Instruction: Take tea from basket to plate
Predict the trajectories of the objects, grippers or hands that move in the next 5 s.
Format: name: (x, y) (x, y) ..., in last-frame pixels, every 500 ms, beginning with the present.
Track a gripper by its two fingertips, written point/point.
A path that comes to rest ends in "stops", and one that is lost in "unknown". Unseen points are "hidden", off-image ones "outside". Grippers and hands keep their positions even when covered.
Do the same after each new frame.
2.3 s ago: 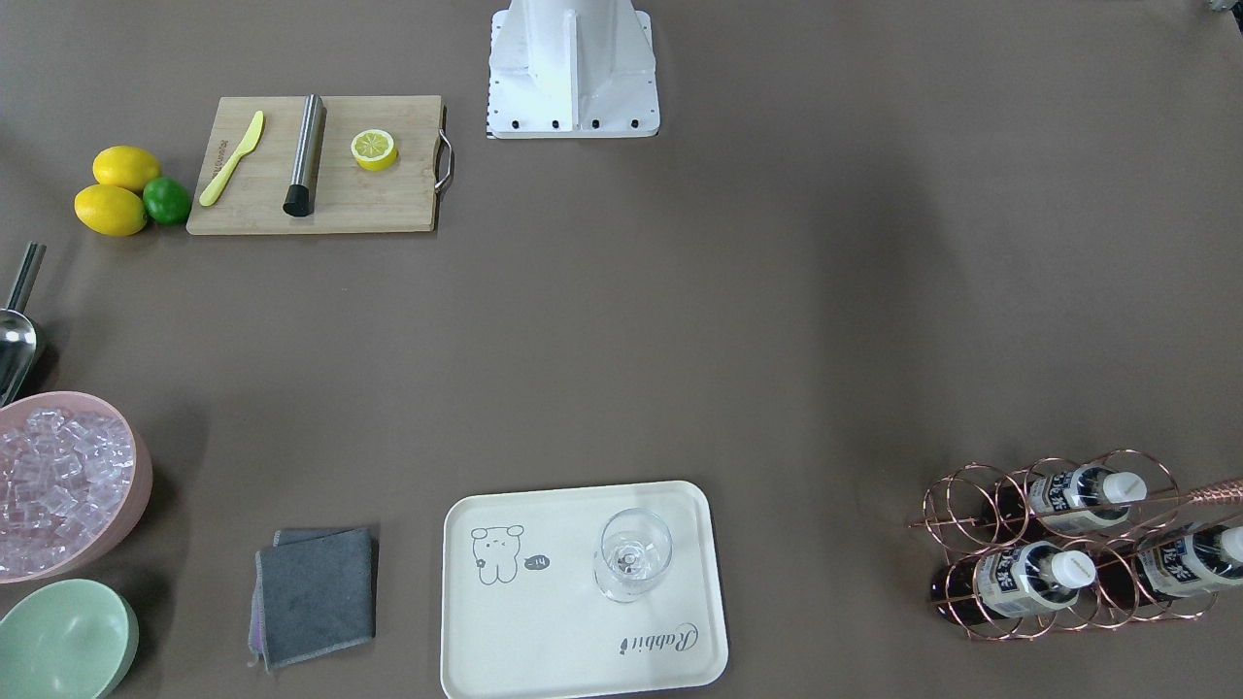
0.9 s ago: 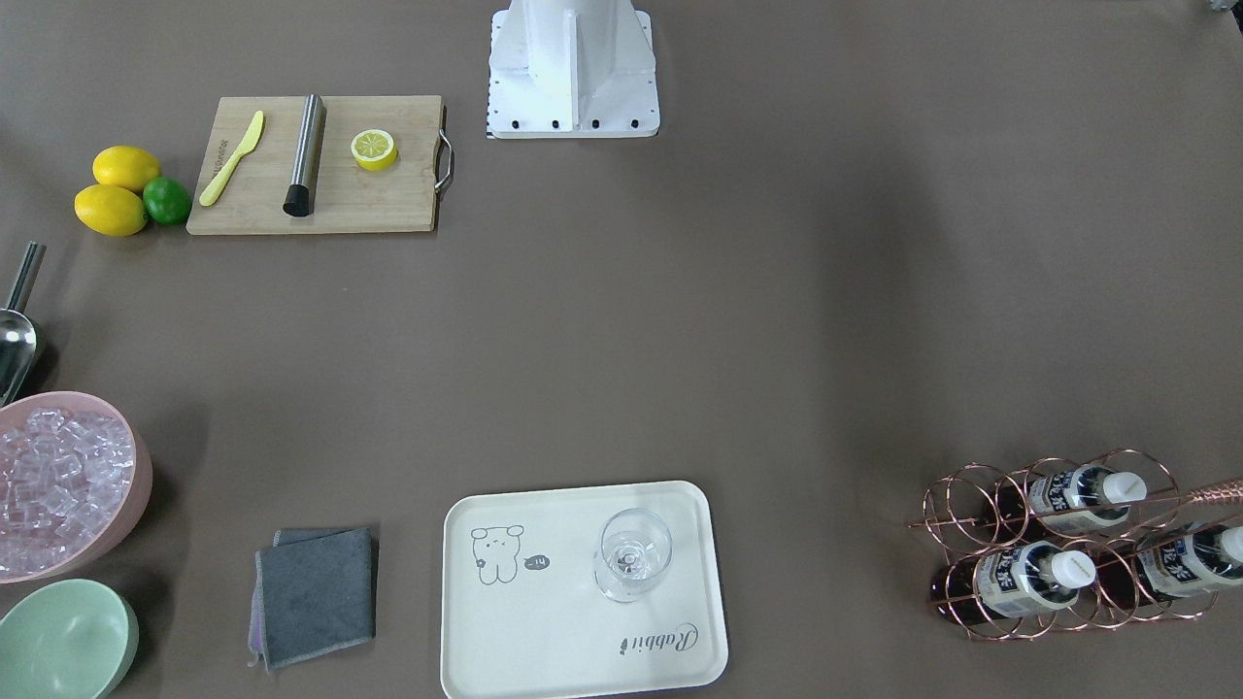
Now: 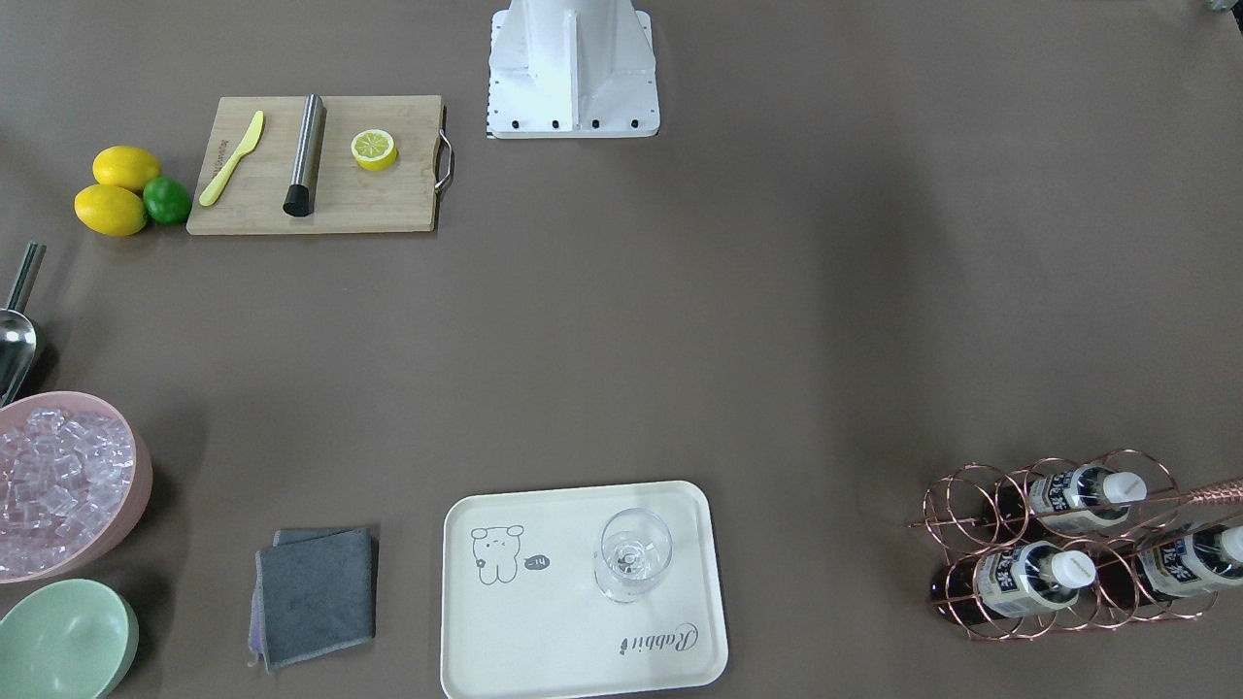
robot's left gripper: outside outside outside outside outside outside outside outside outside/(1210, 340) outside outside

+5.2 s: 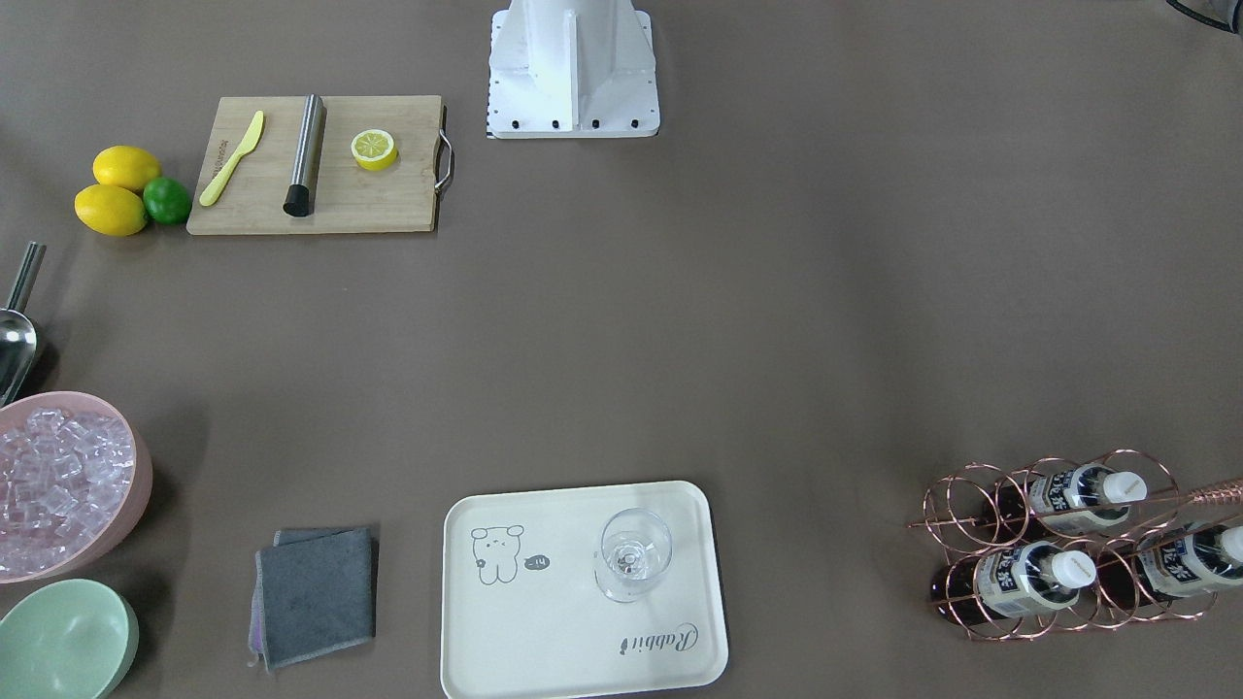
copper wire basket: (1074, 546) (1074, 545) (1074, 544) (1085, 533) (1098, 494) (1055, 437) (1005, 381) (897, 336) (812, 306) (749, 291) (697, 276)
tea bottle with white cap: (1012, 582) (1013, 582) (1013, 582) (1030, 581) (1055, 560) (1002, 493) (943, 429) (832, 378) (748, 347) (689, 335) (637, 318)
tea bottle with white cap: (1062, 501) (1062, 500) (1061, 500) (1074, 488) (1094, 449) (1050, 390) (1000, 333) (898, 293) (816, 268) (752, 255) (697, 239)
tea bottle with white cap: (1173, 567) (1174, 566) (1175, 564) (1186, 555) (1203, 523) (1169, 471) (1124, 420) (1001, 376) (909, 345) (845, 324) (790, 300)
robot's left gripper: outside outside/(1202, 433) outside/(1215, 449) outside outside outside (1192, 272)/(1173, 248) (1015, 236)/(1004, 213) (915, 218)/(908, 196) (821, 207)/(814, 185) (744, 186)/(737, 165)

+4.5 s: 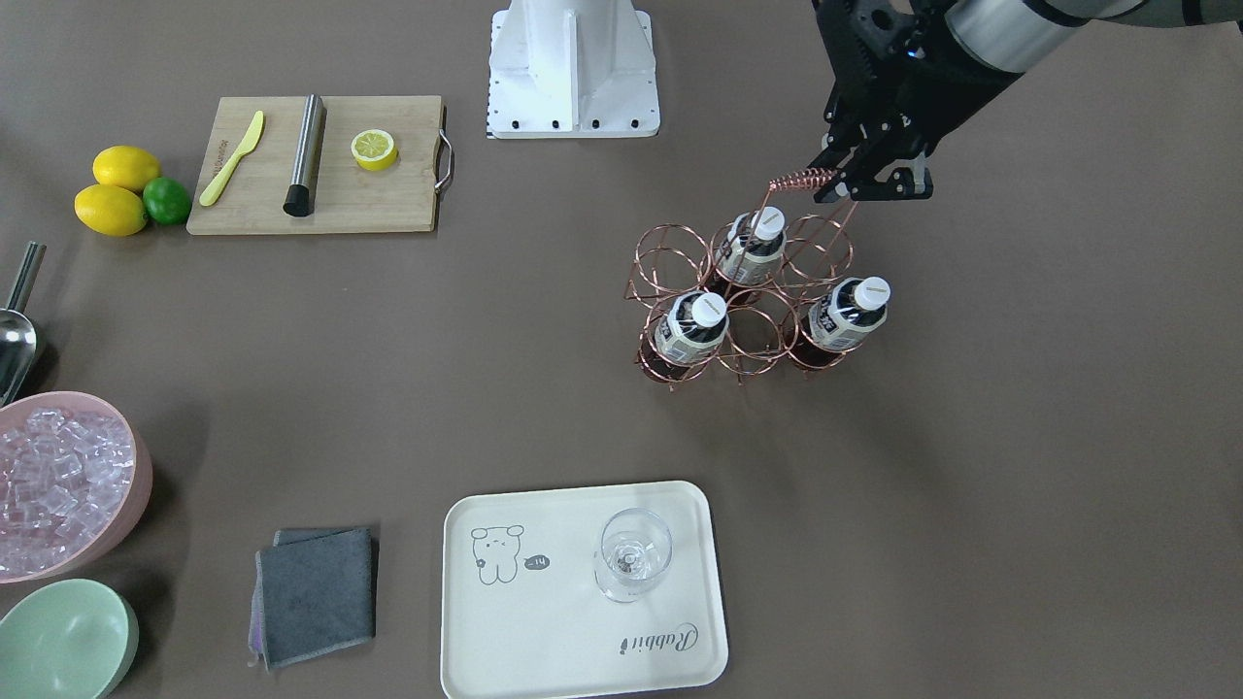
copper wire basket: (744, 289) (693, 275) (657, 269) (628, 266) stops
tea bottle with white cap: (684, 334) (633, 317) (596, 309) (567, 307) (561, 306) (561, 304) (561, 303) (562, 301) stops
tea bottle with white cap: (746, 254) (692, 237) (655, 230) (627, 229) stops
tea bottle with white cap: (839, 322) (785, 298) (746, 289) (715, 289) stops
robot's left gripper: (813, 205)/(805, 184) (737, 184)/(729, 163) (675, 172)/(669, 151) (654, 184)/(649, 163) stops
robot's right gripper: outside outside outside (97, 328)/(17, 295) (172, 312)/(94, 282) (327, 291)/(249, 274) (474, 291)/(403, 261) (571, 311)/(503, 274) (610, 306)/(559, 281) (611, 291)/(567, 271) (598, 281)/(562, 263)

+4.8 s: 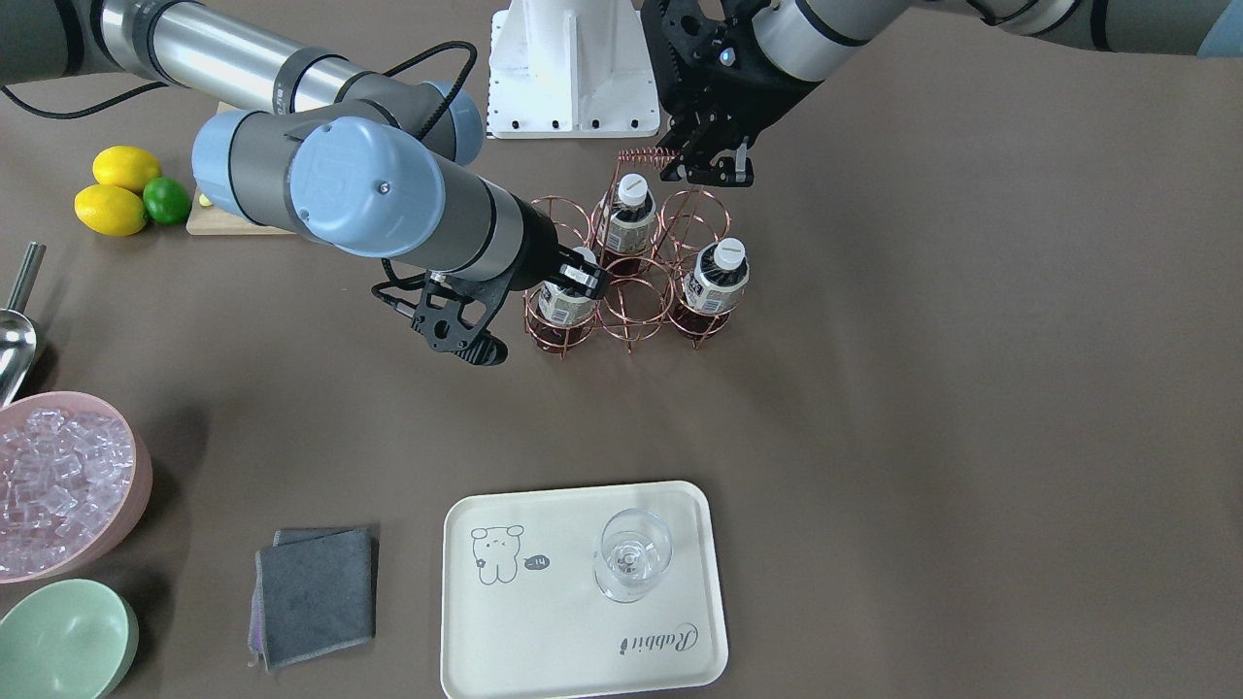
copper wire basket: (623, 264) (623, 265) (622, 266) (639, 270) (659, 275) (722, 289) (844, 321) (977, 362) (1049, 403) (1064, 442) (1079, 481)
tea bottle with white cap: (565, 295) (552, 288) (540, 281) (505, 369) (467, 473) (471, 530) (506, 526) (513, 517) stops
tea bottle with white cap: (625, 221) (624, 224) (622, 227) (640, 230) (661, 233) (721, 245) (839, 274) (974, 316) (1047, 357) (1061, 398) (1076, 439)
tea bottle with white cap: (711, 285) (712, 284) (713, 282) (736, 289) (764, 297) (829, 303) (950, 325) (1087, 377) (1159, 425) (1169, 470) (1179, 515)
robot's left gripper: (660, 187)/(655, 166) (660, 186)/(654, 165) (660, 185)/(654, 164) (658, 172)/(653, 151) (697, 149)/(690, 127) (827, 163)/(814, 142) (1016, 187)/(998, 168) (1202, 241)/(1182, 222) outside outside outside
robot's right gripper: (603, 283)/(565, 265) (591, 278)/(563, 264) (541, 278)/(512, 261) (451, 317)/(422, 300) (407, 451)/(376, 437) (469, 506)/(435, 501) (509, 505)/(475, 504) (507, 508)/(470, 508) (501, 445)/(409, 447) (317, 332)/(234, 336) (6, 248)/outside

